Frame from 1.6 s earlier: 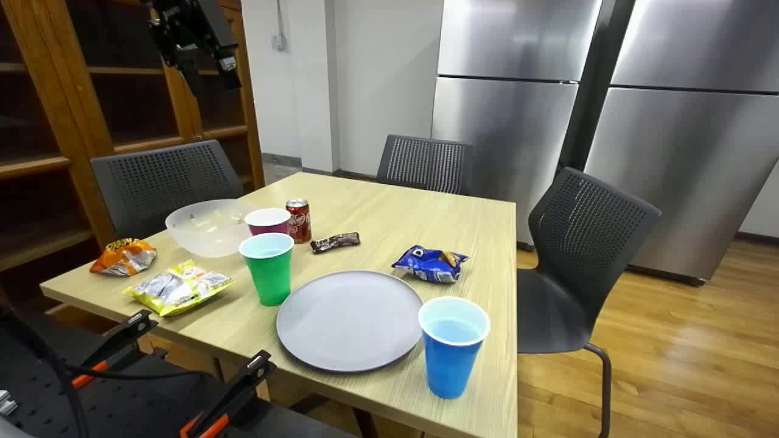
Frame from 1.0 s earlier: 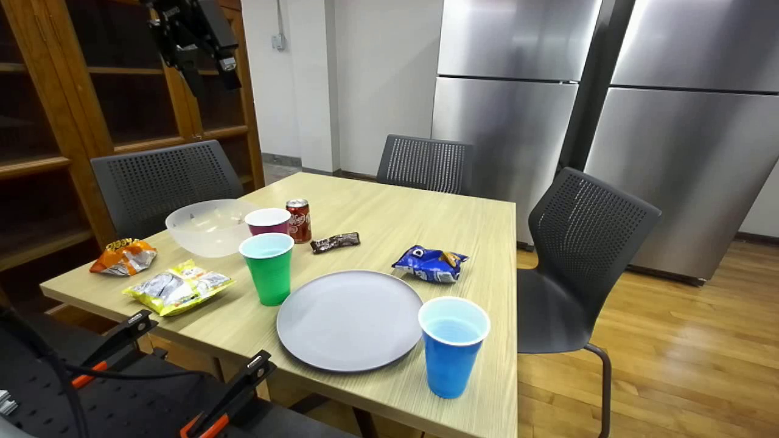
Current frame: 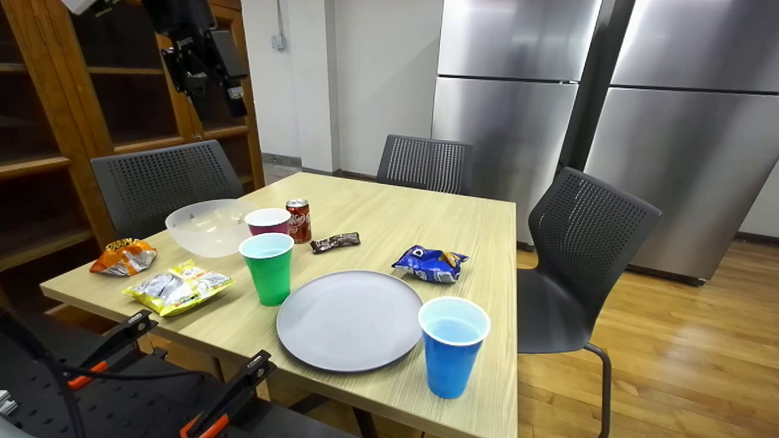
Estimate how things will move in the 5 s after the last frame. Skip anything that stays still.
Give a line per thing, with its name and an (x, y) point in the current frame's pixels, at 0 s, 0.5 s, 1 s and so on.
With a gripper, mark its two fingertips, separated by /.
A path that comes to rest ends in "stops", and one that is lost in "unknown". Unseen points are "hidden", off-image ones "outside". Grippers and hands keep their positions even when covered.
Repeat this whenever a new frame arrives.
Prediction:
gripper: (242, 115)/(209, 119) (258, 139)/(221, 143) (281, 165)/(240, 170) (296, 191)/(252, 193) (294, 216)/(249, 213) (293, 227)/(249, 223) (298, 234)/(255, 230) (303, 243)/(261, 239) (307, 253)/(267, 249) (301, 261)/(281, 259) (294, 259)/(291, 259)

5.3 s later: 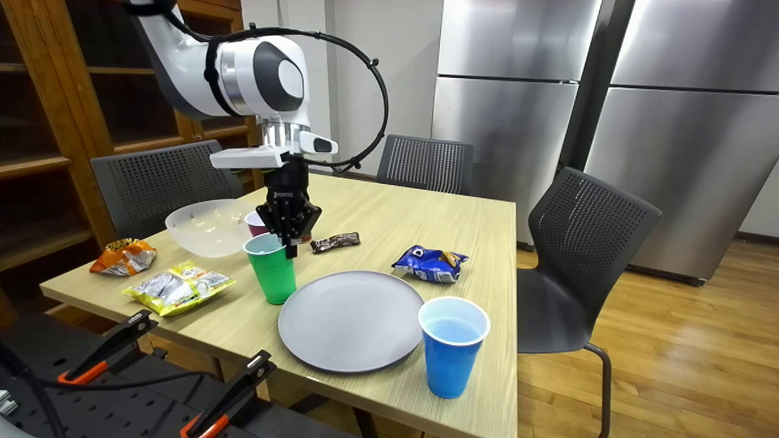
green plastic cup: (273, 268) (264, 268) (252, 264) (264, 243) (299, 237) (333, 234) (355, 241) (370, 250) (372, 260) (374, 268) (381, 271)
gripper: (292, 258)/(290, 257) (281, 256)/(278, 256) (268, 252)/(266, 251) (282, 232)/(280, 231) (314, 229)/(312, 228) (347, 225)/(345, 224) (367, 233)/(365, 232) (380, 242)/(378, 241) (381, 252)/(379, 251) (384, 256)/(376, 251) (394, 254)/(372, 241)

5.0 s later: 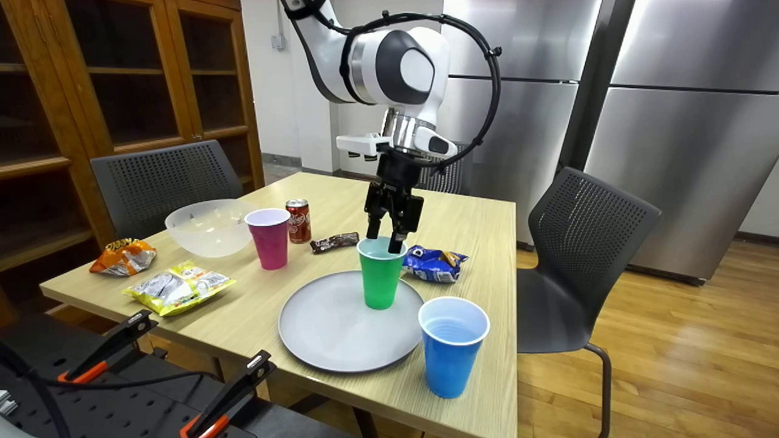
gripper: (394, 254)/(372, 241) (408, 243)/(381, 228) (423, 241)/(393, 226) (438, 261)/(408, 240) (444, 279)/(414, 255) (455, 312)/(425, 279) (463, 351)/(435, 307) (451, 362)/(436, 316) (460, 361)/(451, 318) (461, 371)/(453, 328) (451, 371)/(449, 336)

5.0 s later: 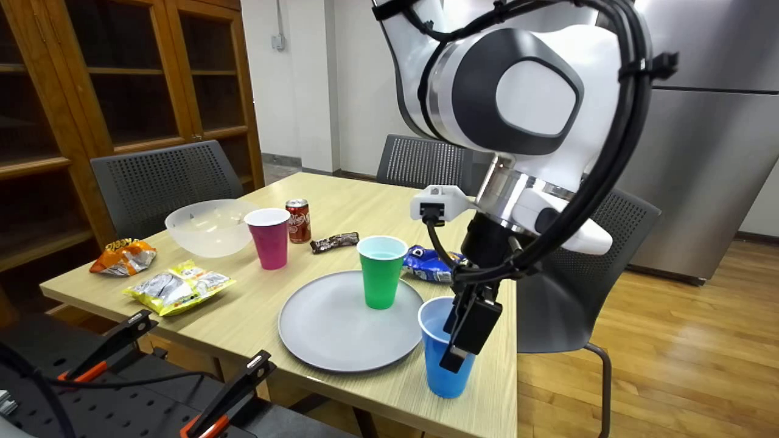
blue plastic cup: (452, 346) (451, 344) (460, 344) (463, 320) (439, 294) (411, 299) (390, 306) (372, 311) (365, 307) (355, 310) (351, 312)
gripper: (451, 371)/(449, 336) (447, 361)/(447, 350) (458, 344)/(458, 341) (462, 315)/(461, 313) (437, 286)/(437, 284) (413, 288)/(412, 286) (391, 299)/(390, 297) (377, 304)/(376, 302) (371, 299)/(369, 297) (361, 303)/(360, 301) (355, 309)/(354, 307)

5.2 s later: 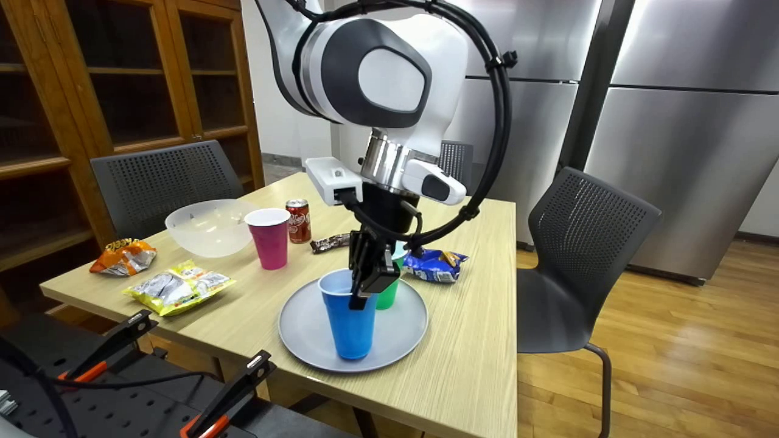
gripper: (356, 310)/(355, 308) (358, 310)/(357, 308) (362, 318)/(352, 302) (377, 327)/(352, 294) (399, 327)/(363, 298) (412, 295)/(370, 272) (396, 251)/(354, 237) (365, 221)/(323, 212) (330, 203)/(288, 198) (293, 192)/(249, 191) (266, 185)/(221, 186)

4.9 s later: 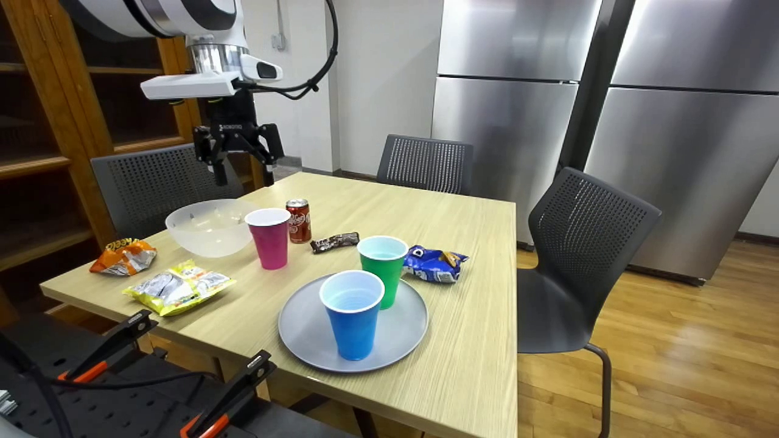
gripper: (269, 185)/(224, 186) (249, 190)/(204, 192) (244, 199)/(201, 200) (251, 209)/(211, 208) (261, 214)/(223, 213) (268, 215)/(232, 214) (266, 221)/(240, 220) (256, 222)/(252, 222) (256, 221)/(254, 221) (254, 217)/(252, 217) (252, 216)/(250, 216)

